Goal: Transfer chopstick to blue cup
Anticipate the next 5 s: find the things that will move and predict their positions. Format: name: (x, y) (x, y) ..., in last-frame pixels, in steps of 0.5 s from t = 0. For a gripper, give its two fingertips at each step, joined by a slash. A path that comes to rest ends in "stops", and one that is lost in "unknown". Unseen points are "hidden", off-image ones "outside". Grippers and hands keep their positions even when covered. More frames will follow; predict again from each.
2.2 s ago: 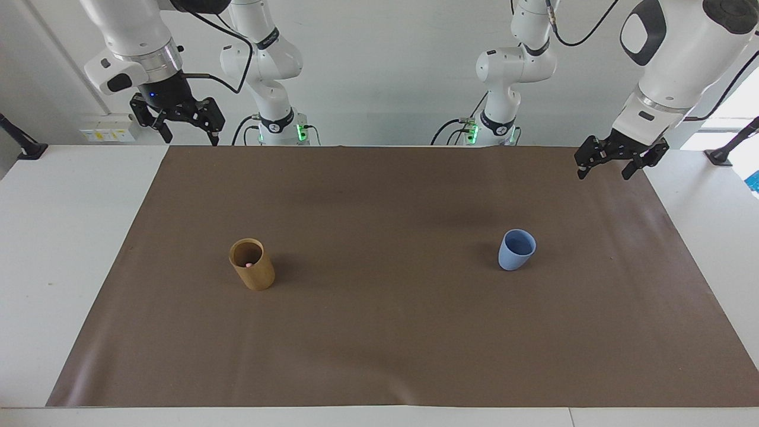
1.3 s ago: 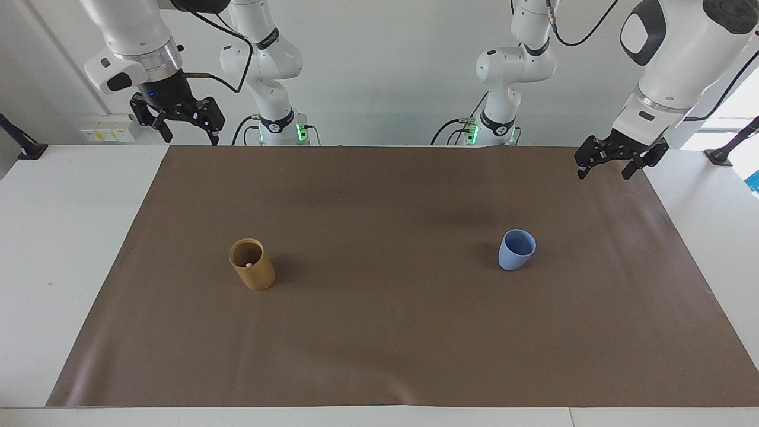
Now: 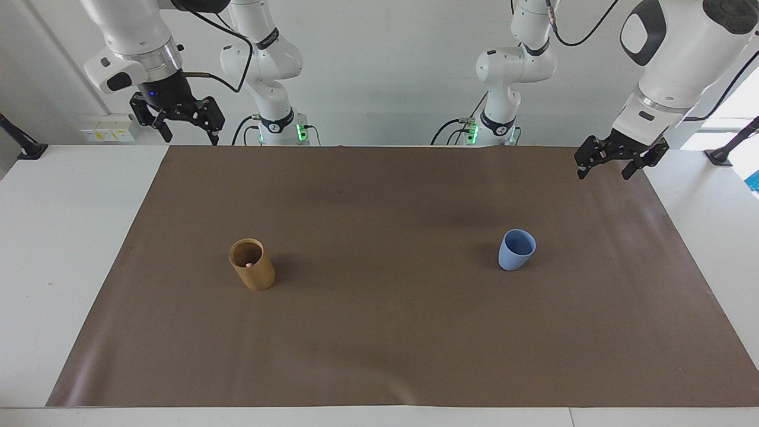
robot's right gripper: (171, 139)/(214, 142) (171, 139)/(214, 142) (174, 140)/(218, 143) (172, 155)/(216, 157) (170, 187)/(215, 189) (185, 220)/(232, 221) (203, 254)/(248, 253) (214, 263)/(256, 259) (220, 267)/(259, 263) (223, 266)/(266, 261) (229, 267)/(262, 263)

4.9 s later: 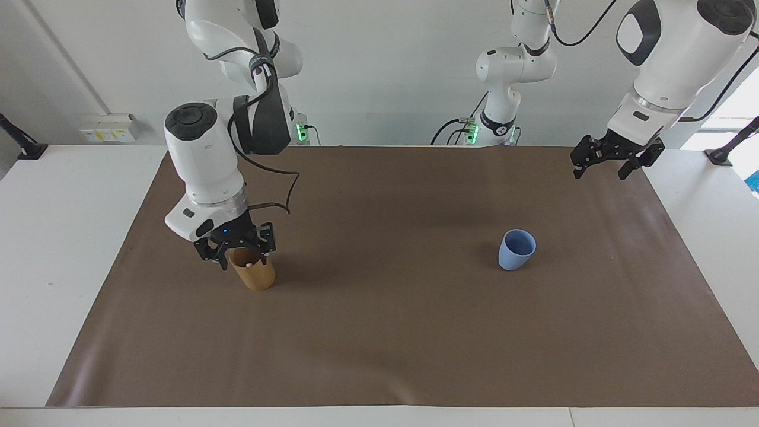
pink chopstick: (251, 266) hidden hidden (250, 253) (239, 229) (225, 210) (216, 215) (215, 216) (216, 216) (219, 215) (241, 212)
blue cup: (516, 249) (516, 249) (516, 249) (516, 249) (516, 250) (503, 248) (433, 232) (386, 239) (371, 247) stops
robot's left gripper: (579, 176)/(621, 176) (575, 205)/(615, 205) (527, 234)/(562, 232) (522, 246)/(554, 243) (528, 250)/(540, 249) (530, 250)/(532, 250) (439, 226)/(441, 226) (393, 240)/(395, 240) (385, 246)/(387, 246) (377, 238)/(400, 237) (438, 219)/(476, 217)
robot's right gripper: (227, 267)/(264, 262) (245, 267)/(249, 267) (245, 266)/(249, 266) (239, 251)/(243, 250) (230, 219)/(234, 218) (208, 193)/(212, 193) (192, 198)/(196, 198) (192, 198)/(196, 198) (192, 198)/(197, 198) (196, 198)/(201, 197) (213, 195)/(217, 195)

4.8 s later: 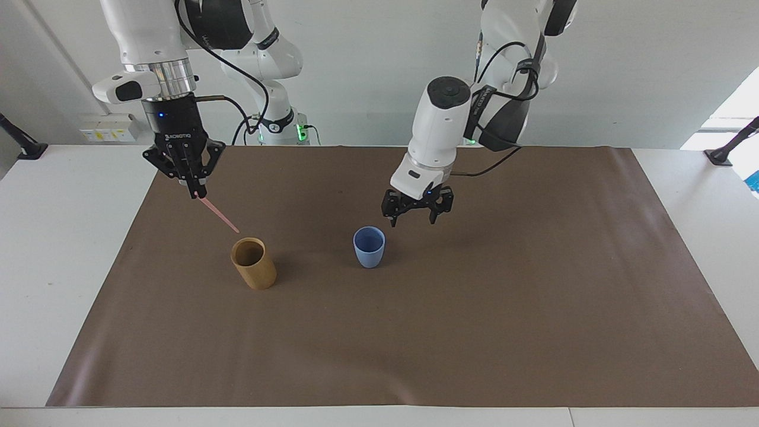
pink chopstick: (219, 215) (269, 209) (326, 207) (358, 213) (367, 226) (367, 235) (365, 244) stops
robot's left gripper: (393, 225)/(429, 222) (505, 209)/(544, 208) (570, 194)/(609, 198) (592, 156)/(635, 160) (585, 137)/(627, 141) stops
robot's right gripper: (198, 197)/(202, 197) (251, 188)/(255, 188) (323, 181)/(327, 180) (353, 196)/(357, 195) (365, 210)/(369, 209) (364, 220)/(368, 218) (352, 220)/(379, 213) (326, 209)/(367, 201) (258, 188)/(298, 191) (178, 188)/(215, 196) (168, 161)/(208, 170)

